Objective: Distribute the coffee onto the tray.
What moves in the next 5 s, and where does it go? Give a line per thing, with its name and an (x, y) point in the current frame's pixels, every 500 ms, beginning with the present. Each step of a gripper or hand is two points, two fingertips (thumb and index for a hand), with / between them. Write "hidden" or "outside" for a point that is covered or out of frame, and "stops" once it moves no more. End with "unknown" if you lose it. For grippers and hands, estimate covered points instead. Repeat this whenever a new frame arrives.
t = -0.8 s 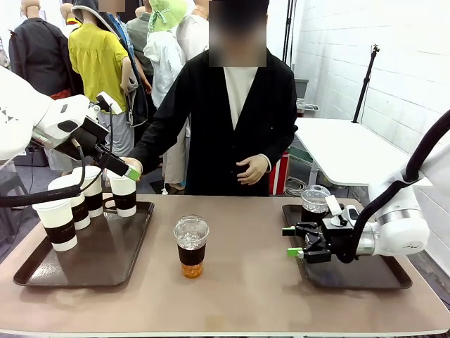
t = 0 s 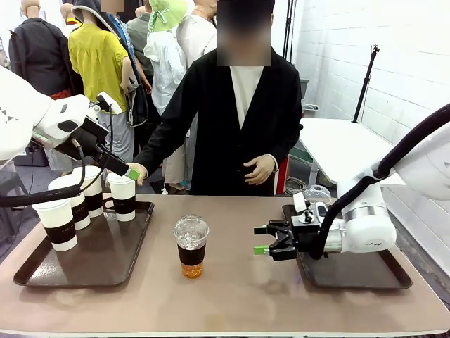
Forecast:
hand on the left: (123, 176)/(140, 184) (173, 185)/(173, 190) outside outside outside outside outside outside outside outside outside
robot's right gripper: (253, 232)/(253, 250) (234, 237)/(234, 255) (231, 238)/(231, 256) (230, 238)/(230, 257) (218, 239)/(216, 257) (211, 242)/(209, 260) (206, 239)/(203, 258) (200, 242)/(197, 261) (191, 240)/(187, 259) (186, 241)/(182, 259) (183, 243)/(180, 255)

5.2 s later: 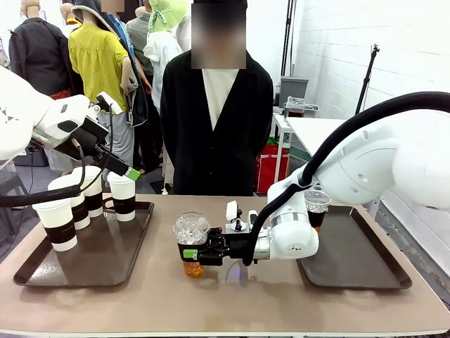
clear plastic cup of iced coffee: (192, 244) (232, 229) (262, 226) (290, 226) (317, 226) (323, 234) stops
robot's right gripper: (185, 242)/(182, 254) (220, 228)/(219, 238) (263, 219)/(262, 229) (296, 219)/(295, 228) (314, 222)/(312, 231) (315, 231)/(314, 241) (314, 234)/(313, 244) (315, 233)/(314, 245) (321, 236)/(319, 249) (331, 242)/(329, 255) (334, 244)/(332, 256)

